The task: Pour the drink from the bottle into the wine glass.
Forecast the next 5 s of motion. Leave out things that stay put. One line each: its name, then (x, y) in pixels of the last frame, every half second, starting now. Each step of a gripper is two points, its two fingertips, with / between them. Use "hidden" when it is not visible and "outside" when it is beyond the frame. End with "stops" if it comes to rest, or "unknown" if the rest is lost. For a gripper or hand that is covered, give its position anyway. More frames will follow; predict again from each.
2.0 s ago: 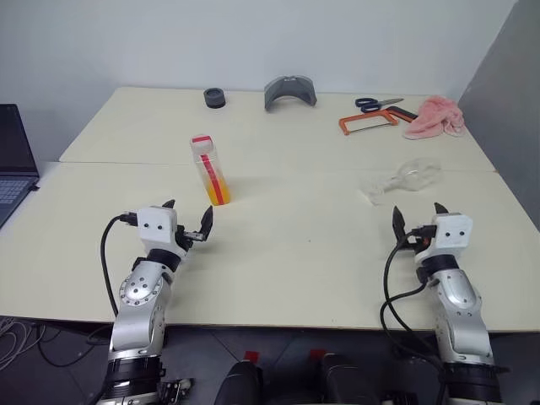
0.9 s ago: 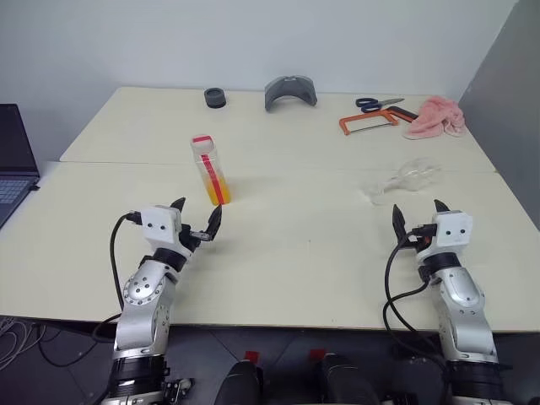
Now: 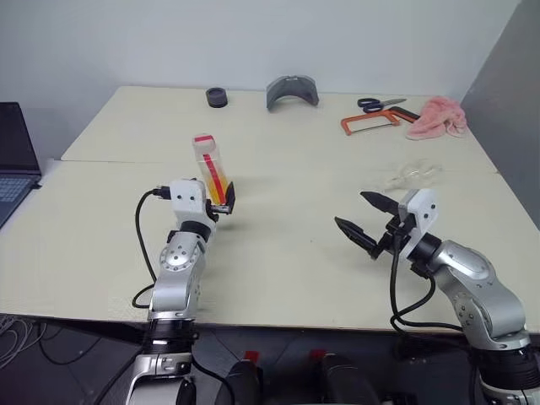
clear bottle with orange drink: (211, 172) (211, 172) (211, 172) (211, 172) (211, 172) (213, 171) (239, 171) (245, 177) (246, 179) (247, 179) (250, 178)
bottle cap with red stripe: (203, 143) (203, 143) (203, 143) (203, 143) (203, 143) (204, 142) (231, 140) (239, 147) (240, 149) (242, 148) (245, 147)
left gripper: (194, 178)/(232, 181) (192, 167)/(229, 167) (186, 153)/(226, 151) (187, 151)/(225, 150) (188, 150)/(224, 149) (197, 153)/(224, 152) (225, 149)/(250, 150) (231, 157)/(268, 161) (230, 154)/(270, 159) (236, 152)/(267, 156) (243, 152)/(270, 157)
right gripper: (334, 218)/(360, 193) (327, 218)/(348, 187) (325, 218)/(345, 186) (326, 213)/(346, 183) (327, 209)/(347, 181) (327, 209)/(347, 181) (324, 214)/(343, 183) (319, 220)/(339, 188) stops

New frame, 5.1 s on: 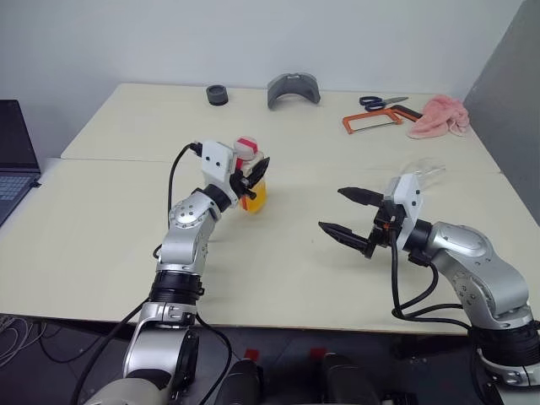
clear bottle with orange drink: (251, 178) (289, 186) (313, 197) (315, 206) (312, 212) (305, 208) (306, 203) (304, 206) (304, 208) (309, 215) (310, 206)
bottle cap with red stripe: (246, 147) (282, 152) (310, 164) (315, 175) (313, 183) (307, 175) (308, 170) (307, 174) (306, 178) (311, 186) (312, 175)
left gripper: (244, 152)/(270, 157) (295, 156)/(314, 169) (332, 170)/(341, 187) (337, 183)/(344, 202) (334, 193)/(340, 212) (329, 186)/(335, 205) (328, 181)/(333, 198) (326, 183)/(331, 202) (326, 188)/(332, 206) (331, 197)/(335, 216) (331, 185)/(336, 203)
right gripper: (318, 222)/(337, 190) (312, 205)/(333, 169) (298, 187)/(318, 152) (294, 186)/(308, 157) (299, 194)/(306, 167) (307, 199)/(324, 158) (289, 175)/(326, 151) (287, 175)/(319, 154) (292, 183)/(308, 164) (304, 200)/(316, 167) (304, 174)/(341, 147)

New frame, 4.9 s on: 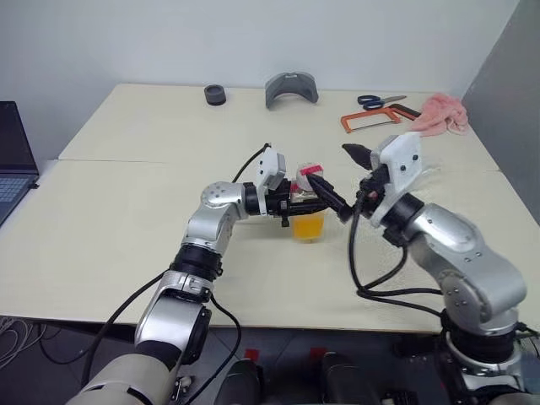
bottle cap with red stripe: (310, 175) (320, 171) (319, 170) (316, 174) (314, 185) (307, 173) (309, 172) (311, 170) stops
left gripper: (330, 186)/(335, 203) (337, 182)/(342, 200) (336, 181)/(341, 200) (334, 184)/(339, 202) (331, 199)/(334, 218) (325, 187)/(329, 206) (326, 184)/(330, 203) stops
right gripper: (306, 175)/(342, 145) (296, 172)/(338, 154) (299, 168)/(339, 153) (299, 171)/(319, 158) (301, 196)/(310, 170) (295, 192)/(315, 156) (292, 178)/(318, 150) (302, 179)/(328, 152) (307, 184)/(333, 157) (314, 192)/(337, 163) (296, 170)/(322, 144)

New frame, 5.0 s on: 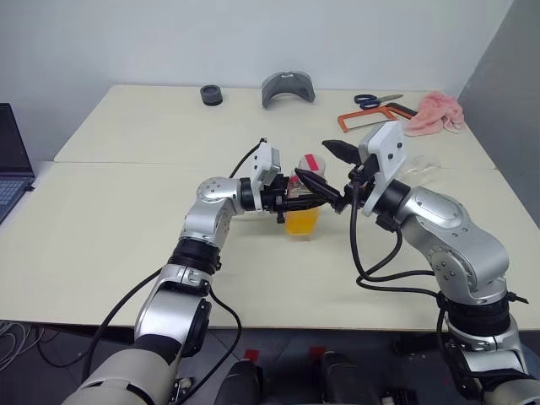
bottle cap with red stripe: (311, 167) (311, 167) (311, 167) (310, 167) (310, 167) (310, 167) (311, 167) (312, 167) (315, 166) (320, 164) (326, 163)
right gripper: (294, 169)/(321, 143) (301, 172)/(327, 147) (306, 176)/(331, 151) (309, 177)/(334, 153) (313, 180)/(338, 156) (317, 186)/(341, 159) (318, 191)/(341, 160) (301, 175)/(325, 149) (296, 173)/(318, 150) (303, 169)/(324, 150) (310, 166)/(330, 150)

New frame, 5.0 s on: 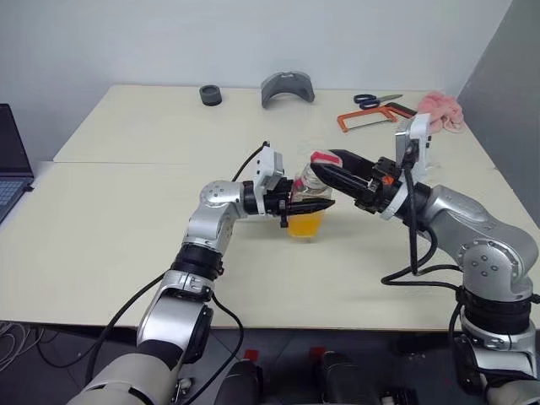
clear bottle with orange drink: (309, 203) (293, 192) (274, 178) (238, 164) (212, 168) (187, 172) (175, 174) stops
bottle cap with red stripe: (326, 162) (361, 197) (403, 239) (418, 262) hidden hidden hidden hidden hidden hidden (421, 262)
left gripper: (329, 185)/(335, 202) (308, 173)/(318, 188) (281, 159)/(298, 171) (236, 145)/(260, 152) (206, 152)/(237, 157) (176, 159)/(213, 161) (161, 173)/(200, 174) (163, 193)/(200, 197) (174, 210)/(209, 219) (219, 215)/(244, 236) (260, 214)/(273, 246)
right gripper: (310, 165)/(329, 150) (342, 197)/(365, 178) (380, 234)/(407, 212) (352, 225)/(380, 196) (303, 222)/(327, 190) (255, 219)/(274, 183) (248, 228)/(265, 192) (271, 245)/(288, 210) (292, 260)/(308, 226) (330, 225)/(349, 218) (370, 186)/(381, 184)

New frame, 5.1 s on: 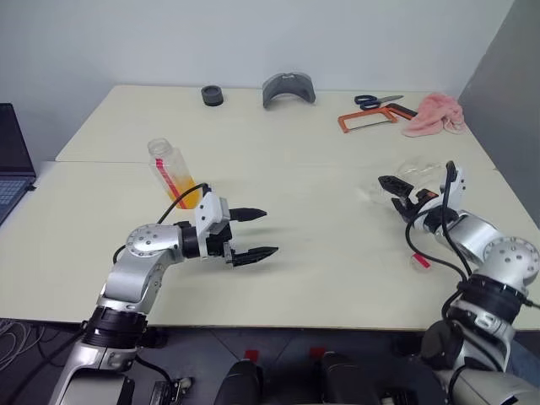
clear wine glass: (404, 180) (401, 178) (396, 178) (389, 178) (382, 179) (343, 172) (293, 171) (282, 175) (283, 175) (286, 175) (288, 175)
left gripper: (267, 213)/(278, 248) (270, 213)/(281, 248) (270, 214)/(281, 249) (270, 216)/(281, 250) (271, 219)/(282, 252) (252, 212)/(268, 242) (229, 204)/(251, 230) (222, 199)/(247, 223) (200, 202)/(230, 218) (155, 208)/(193, 211) (147, 189)/(187, 192)
right gripper: (378, 179)/(386, 176) (380, 170)/(387, 166) (374, 171)/(380, 167) (368, 181)/(374, 178) (363, 192)/(368, 189) (326, 189)/(332, 186) (282, 189)/(288, 185) (270, 202)/(283, 189) (273, 223)/(293, 199) (285, 248)/(302, 215) (276, 249)/(294, 213)

